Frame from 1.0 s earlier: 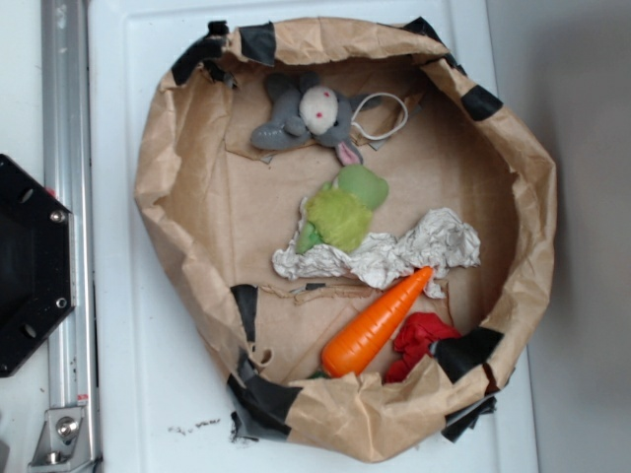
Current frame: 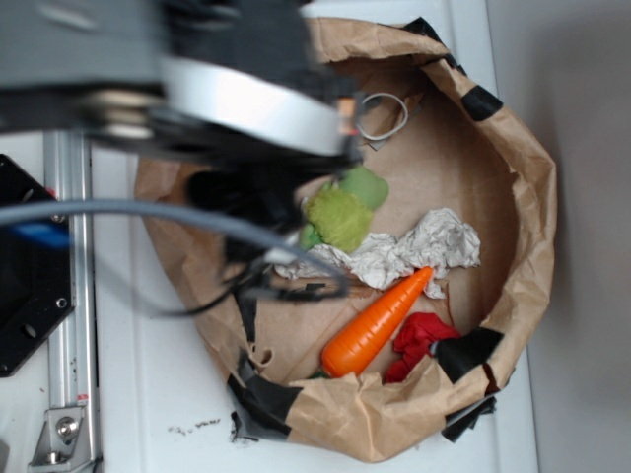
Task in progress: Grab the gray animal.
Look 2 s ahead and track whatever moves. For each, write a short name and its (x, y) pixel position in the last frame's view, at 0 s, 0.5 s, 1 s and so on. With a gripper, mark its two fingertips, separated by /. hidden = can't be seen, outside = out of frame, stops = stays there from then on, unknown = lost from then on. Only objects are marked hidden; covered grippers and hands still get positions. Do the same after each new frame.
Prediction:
gray plush bunny: hidden (310, 116) hidden hidden (320, 202)
green plush turtle: (342, 209) (342, 209) (359, 209) hidden hidden
robot's right gripper: (291, 114)/(277, 243) (326, 128)/(279, 207) (384, 80)/(350, 150) (351, 127)/(334, 162) (382, 178)/(374, 215)

